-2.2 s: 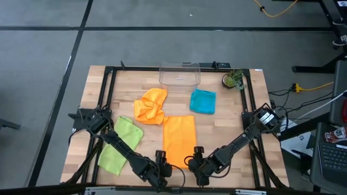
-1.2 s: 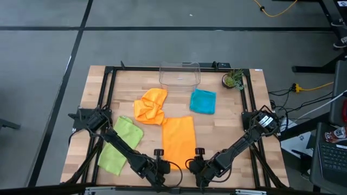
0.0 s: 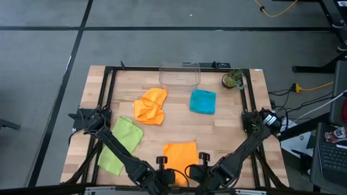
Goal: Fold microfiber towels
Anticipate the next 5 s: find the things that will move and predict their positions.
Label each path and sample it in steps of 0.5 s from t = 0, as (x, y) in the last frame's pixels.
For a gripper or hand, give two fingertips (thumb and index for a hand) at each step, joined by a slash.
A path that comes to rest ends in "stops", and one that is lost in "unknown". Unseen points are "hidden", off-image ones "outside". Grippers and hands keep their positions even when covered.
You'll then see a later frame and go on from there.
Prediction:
orange microfiber towel: (181, 164) (180, 161) (180, 159) stops
robot's left gripper: (171, 177)/(171, 177) (170, 161)/(170, 161) (169, 152)/(169, 152) (169, 149)/(169, 151) (163, 140)/(164, 145) (161, 152)/(163, 158) (164, 159)/(166, 165) stops
robot's right gripper: (194, 174)/(194, 174) (194, 158)/(194, 158) (193, 151)/(193, 151) (193, 151)/(194, 148) (191, 152)/(193, 146) (184, 161)/(187, 155) (182, 158)/(184, 152) (179, 158)/(181, 151) (178, 148)/(180, 143) (182, 151)/(183, 145) (183, 150)/(183, 147)

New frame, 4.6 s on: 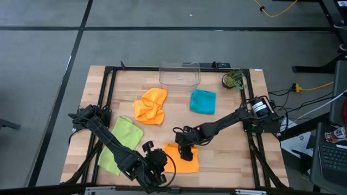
orange microfiber towel: (181, 158) (181, 157) (181, 157) (183, 155) (188, 146) (193, 137) (196, 130) (196, 129) (193, 130) (187, 142) (185, 156)
robot's right gripper: (182, 153)/(183, 147) (183, 149)/(183, 148) (181, 150)/(181, 149) (183, 146)/(183, 145) (190, 129)/(190, 129) (194, 123)/(194, 123) (199, 122)/(199, 122) (200, 119)/(203, 113) (192, 134)/(196, 129) (183, 158)/(185, 153) (182, 165)/(183, 158)

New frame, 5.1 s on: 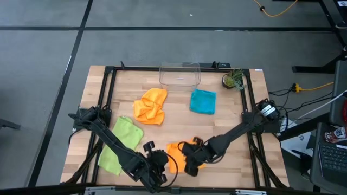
robot's left gripper: (164, 158)/(165, 163) (165, 152)/(168, 157) (167, 153)/(169, 158) (166, 153)/(169, 158) (167, 153)/(169, 158) (167, 153)/(169, 158) (167, 153)/(169, 158) (184, 142)/(186, 147) (187, 149)/(187, 154) (181, 151)/(180, 156) (172, 150)/(172, 155)
robot's right gripper: (186, 160)/(188, 154) (214, 135)/(217, 129) (202, 150)/(204, 146) (200, 147)/(203, 143) (198, 148)/(200, 145) (194, 148)/(194, 148) (191, 143)/(191, 142) (191, 146)/(191, 146) (193, 153)/(193, 153) stops

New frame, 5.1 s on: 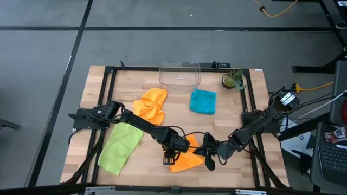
orange microfiber towel: (184, 153) (184, 153) (184, 154) (184, 153) (183, 151) (183, 149) (183, 148) (183, 148) (181, 148) stops
robot's left gripper: (171, 150)/(171, 154) (169, 149)/(169, 153) (167, 152)/(167, 152) (165, 148)/(165, 148) (166, 145)/(166, 145) (166, 145)/(166, 145) (166, 146)/(166, 146) (165, 147)/(165, 147) (161, 146)/(161, 146) (159, 143)/(160, 145) (165, 153)/(166, 156)
robot's right gripper: (193, 153)/(193, 153) (194, 153)/(194, 153) (193, 152)/(193, 152) (192, 147)/(192, 147) (194, 141)/(194, 141) (192, 136)/(192, 135) (191, 135)/(191, 135) (189, 134)/(189, 134) (188, 134)/(189, 132) (187, 128)/(189, 125) (187, 142)/(188, 139)

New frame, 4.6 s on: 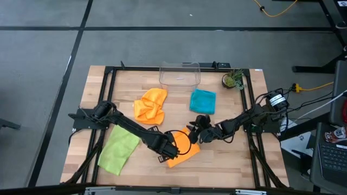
robot's left gripper: (159, 143)/(160, 145) (169, 157)/(169, 160) (175, 155)/(176, 157) (170, 148)/(171, 150) (170, 151)/(171, 152) (173, 158)/(174, 160) (182, 158)/(182, 160) (174, 154)/(175, 156) (174, 141)/(174, 143) (170, 141)/(171, 143) (169, 139)/(169, 141)
robot's right gripper: (186, 126)/(189, 123) (187, 145)/(189, 141) (189, 148)/(190, 144) (193, 150)/(195, 148) (188, 149)/(190, 146) (190, 143)/(192, 140) (184, 134)/(185, 130) (179, 137)/(180, 133) (169, 140)/(171, 136) (174, 138)/(177, 134) (172, 148)/(173, 144)

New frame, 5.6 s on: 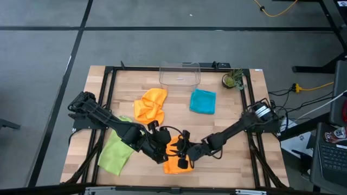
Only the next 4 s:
passerby's hand: outside outside outside (294, 51)/(297, 55) outside outside (101, 13)/(105, 16) (25, 2)/(29, 3) outside
robot's left gripper: (168, 141)/(169, 143) (169, 161)/(169, 163) (170, 178)/(170, 182) (169, 174)/(167, 184) (169, 170)/(167, 180) (168, 168)/(167, 177) stops
robot's right gripper: (170, 151)/(171, 146) (182, 168)/(181, 164) (189, 180)/(188, 175) (191, 178)/(190, 171) (192, 177)/(191, 167) (191, 177)/(189, 166) (190, 176)/(187, 165) (190, 177)/(187, 166) (189, 174)/(187, 164)

